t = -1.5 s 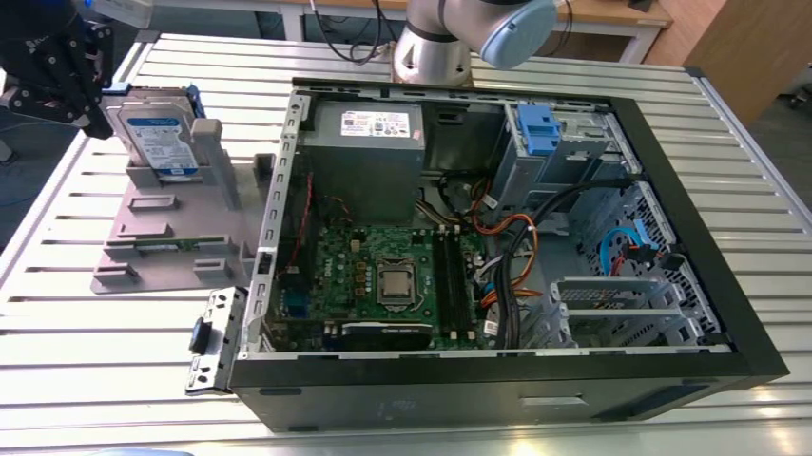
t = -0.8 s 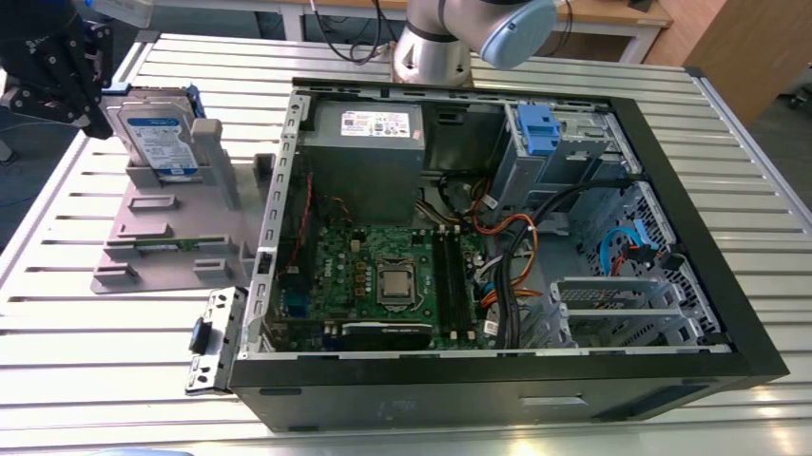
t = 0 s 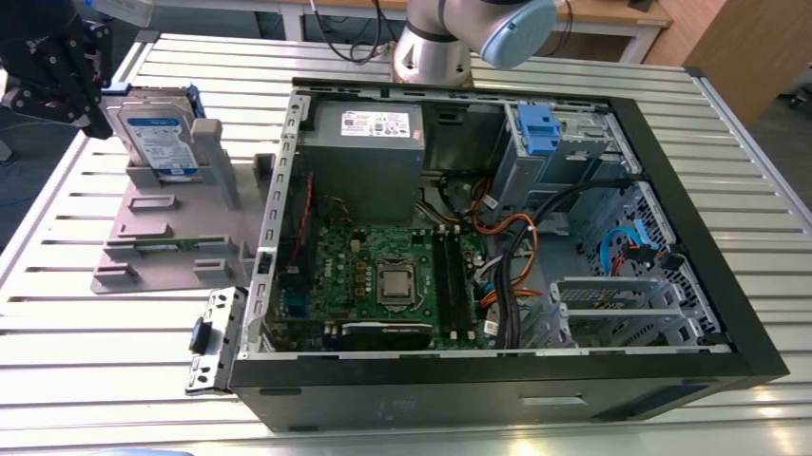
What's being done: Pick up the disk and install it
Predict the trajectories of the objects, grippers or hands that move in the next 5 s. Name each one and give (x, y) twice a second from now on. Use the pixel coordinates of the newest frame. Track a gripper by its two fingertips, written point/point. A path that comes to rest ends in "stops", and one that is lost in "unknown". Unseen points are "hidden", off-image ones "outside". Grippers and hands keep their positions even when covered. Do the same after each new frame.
gripper: (106, 140)/(106, 140) (106, 140)/(106, 140) (106, 140)/(106, 140) (106, 140)/(105, 140) (111, 135)/(101, 145) (115, 130)/(96, 150) stops

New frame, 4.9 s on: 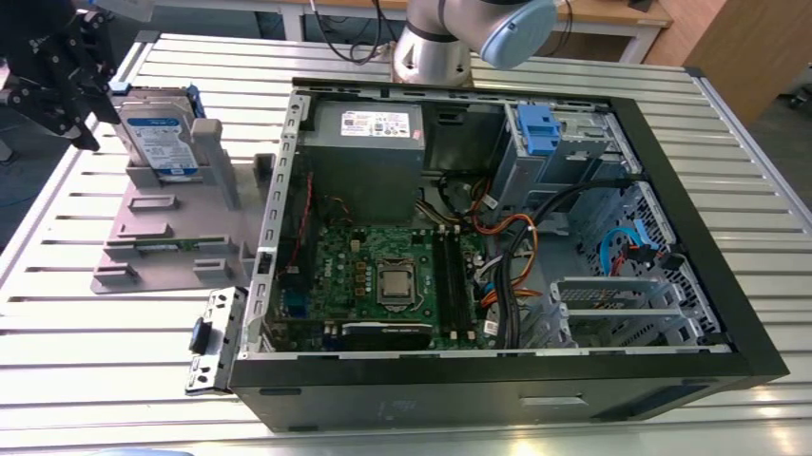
gripper: (114, 127)/(95, 152) (113, 127)/(95, 153) (113, 128)/(95, 153) (113, 128)/(95, 153) (113, 127)/(95, 152) (114, 126)/(97, 151) (115, 124)/(98, 148) (117, 121)/(100, 146) (118, 118)/(102, 143) stops

